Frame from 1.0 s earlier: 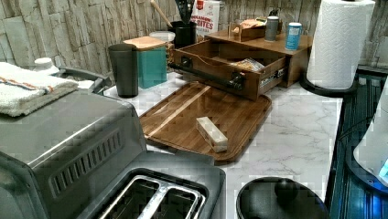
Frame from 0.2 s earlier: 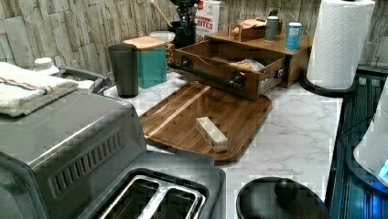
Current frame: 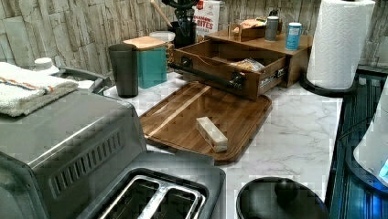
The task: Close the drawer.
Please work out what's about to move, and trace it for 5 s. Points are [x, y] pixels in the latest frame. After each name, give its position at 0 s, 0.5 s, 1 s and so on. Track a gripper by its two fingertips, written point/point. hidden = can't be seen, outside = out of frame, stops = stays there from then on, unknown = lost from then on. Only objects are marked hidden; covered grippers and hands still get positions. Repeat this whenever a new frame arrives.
wooden drawer with black handle: [229, 67] [229, 67] [229, 67] [229, 67] [229, 67] [229, 67] [231, 66] [241, 62] [254, 56] [257, 55] [257, 54]
black robot gripper: [184, 33]/[187, 33] [180, 45]/[183, 45] [183, 64]/[186, 64] [184, 81]/[187, 81] [188, 87]/[191, 87] [193, 89]/[197, 90] [198, 83]/[201, 84] [209, 79]/[212, 79] [227, 68]/[230, 68] stops

